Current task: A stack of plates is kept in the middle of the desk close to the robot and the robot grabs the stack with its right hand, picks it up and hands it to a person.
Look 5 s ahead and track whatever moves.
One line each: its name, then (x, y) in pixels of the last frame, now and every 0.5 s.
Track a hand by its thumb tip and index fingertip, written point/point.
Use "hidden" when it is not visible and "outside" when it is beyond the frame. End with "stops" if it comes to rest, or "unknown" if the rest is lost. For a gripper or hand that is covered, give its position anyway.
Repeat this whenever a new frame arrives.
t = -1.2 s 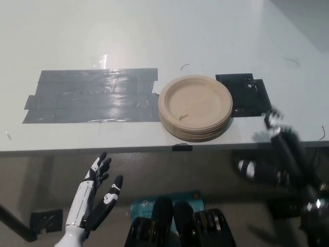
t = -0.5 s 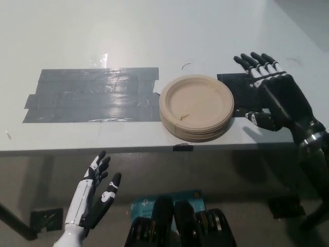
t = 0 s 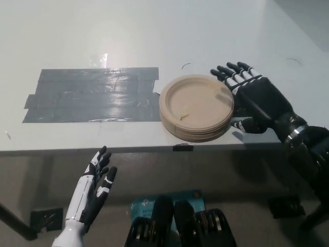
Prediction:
stack of beige paper plates: (196, 108) (196, 108) (196, 108) (194, 107) (186, 99) (187, 88) (193, 69) (194, 59) (195, 58) (192, 0) hidden
left robot hand: (114, 167)/(105, 147) (112, 165)/(106, 144) (113, 163)/(106, 143) (113, 162)/(106, 142) (112, 161)/(106, 141) (111, 160)/(106, 139) (111, 157)/(106, 136) (114, 158)/(107, 136) (119, 159)/(109, 137) (123, 161)/(111, 138) (125, 163)/(111, 139)
right robot hand: (231, 123)/(211, 71) (225, 133)/(197, 87) (223, 136)/(199, 97) (219, 131)/(189, 94) (202, 127)/(181, 98) (193, 117)/(184, 91) (190, 98)/(191, 71) (190, 89)/(193, 62) (189, 95)/(191, 67) (188, 87)/(179, 42) (196, 107)/(194, 47)

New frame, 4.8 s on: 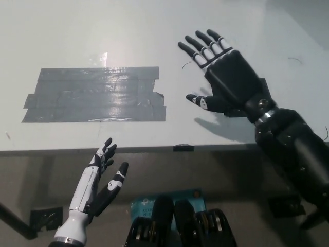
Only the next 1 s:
left robot hand: (125, 163)/(111, 138) (124, 163)/(111, 139) (122, 168)/(110, 146)
right robot hand: (186, 97)/(178, 44) (210, 121)/(217, 52) (226, 207)/(252, 131)

